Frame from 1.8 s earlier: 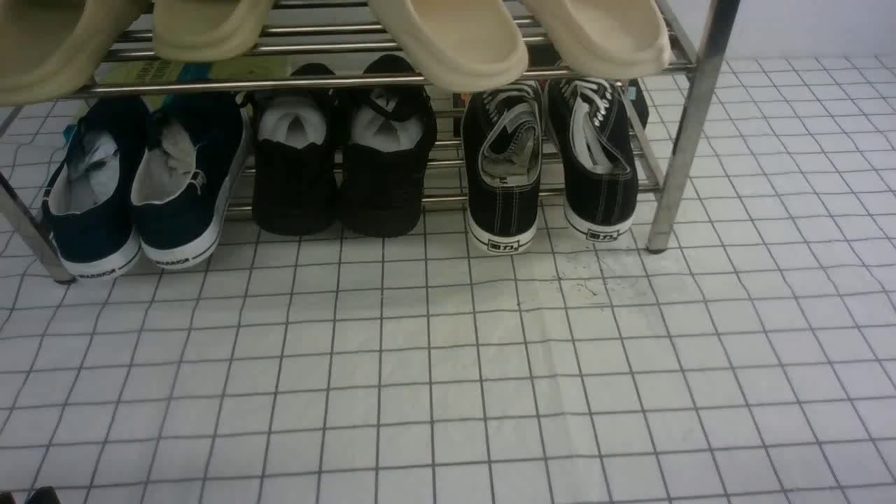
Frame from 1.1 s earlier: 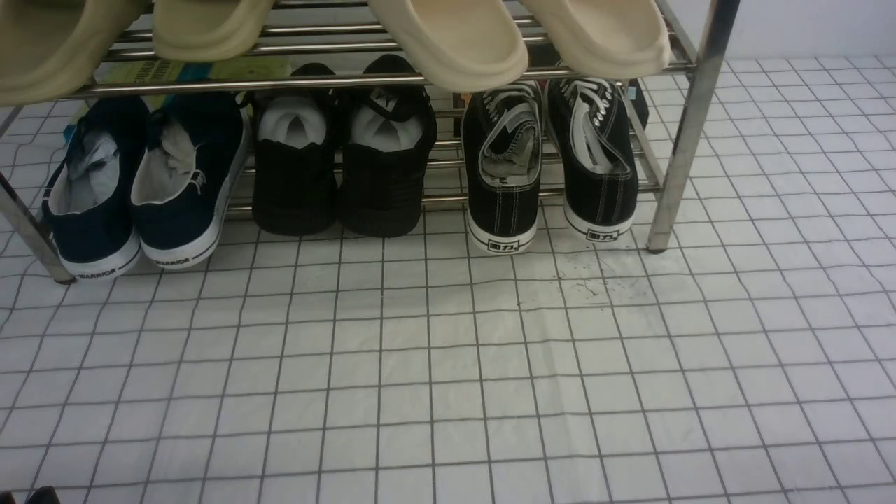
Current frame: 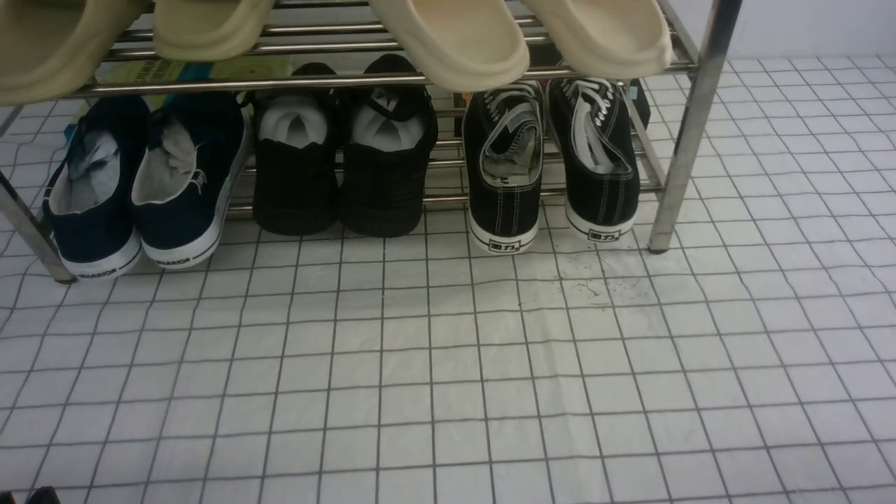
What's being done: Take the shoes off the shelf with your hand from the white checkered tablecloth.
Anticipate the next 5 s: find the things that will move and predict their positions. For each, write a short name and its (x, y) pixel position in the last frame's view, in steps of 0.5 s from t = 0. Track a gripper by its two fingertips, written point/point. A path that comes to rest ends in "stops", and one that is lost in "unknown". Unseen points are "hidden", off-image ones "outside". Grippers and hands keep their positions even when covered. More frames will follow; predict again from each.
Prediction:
black canvas sneaker with white laces: (503, 161) (503, 161) (503, 161) (503, 161) (503, 161) (505, 161) (513, 162) (508, 152) (495, 158) (553, 310) (544, 321)
robot's right gripper: outside outside (708, 319)/(722, 320) (512, 250)/(551, 243) (469, 180)/(510, 168) (477, 186)/(483, 184) (499, 180)/(501, 179) (497, 170)/(499, 169) (480, 131)/(483, 130) (555, 290)/(559, 288) (533, 313)/(536, 311)

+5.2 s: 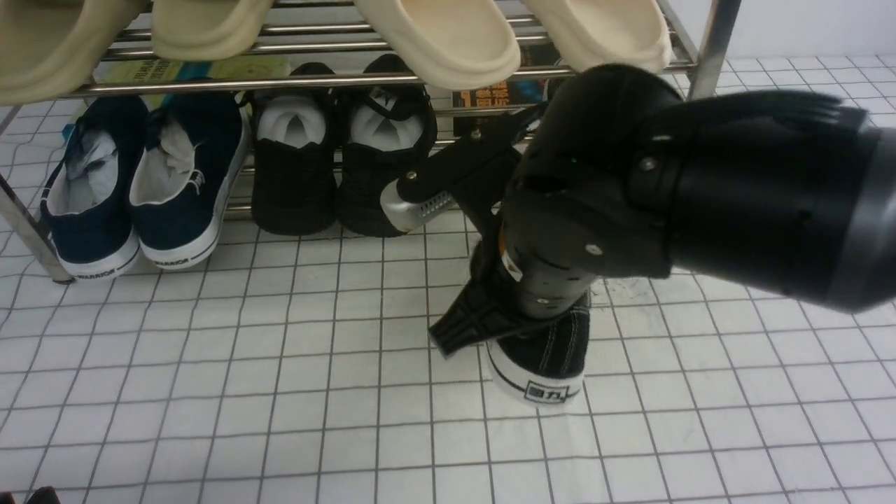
black canvas sneaker with white laces: (532, 308) (512, 305) (487, 333) (484, 347) stops
black canvas sneaker with white laces: (594, 153) (594, 153) (594, 153) (594, 153) (594, 153) (594, 153) (601, 155) (634, 183) (644, 278) (621, 310) (598, 309)
robot's right gripper: (511, 308)/(515, 306) (495, 306)/(499, 304) (453, 353)/(467, 345) (534, 230)/(539, 228) (601, 156)/(642, 145) (554, 168)/(601, 154) (580, 174)/(581, 173) (637, 161)/(639, 160) (642, 259)/(644, 258) (615, 295)/(617, 294) (596, 309)/(599, 308)

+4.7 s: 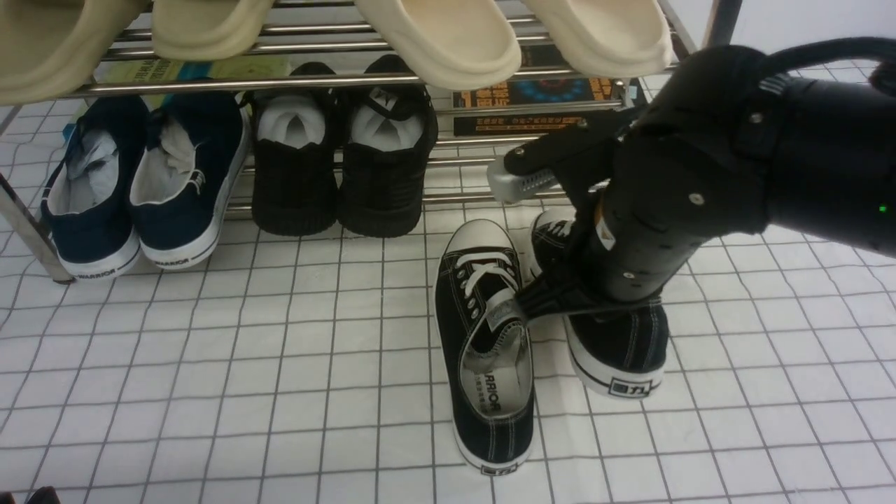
black canvas sneaker with white laces: (599, 305) (596, 313) (593, 320) (589, 327) (585, 334) stops
robot's right gripper: (589, 301)/(591, 300) (589, 324)/(592, 323) (558, 350)/(578, 344) (690, 259)/(691, 258) (893, 322)/(893, 322) (874, 341)/(875, 340) (872, 344)/(873, 343) outside outside outside outside

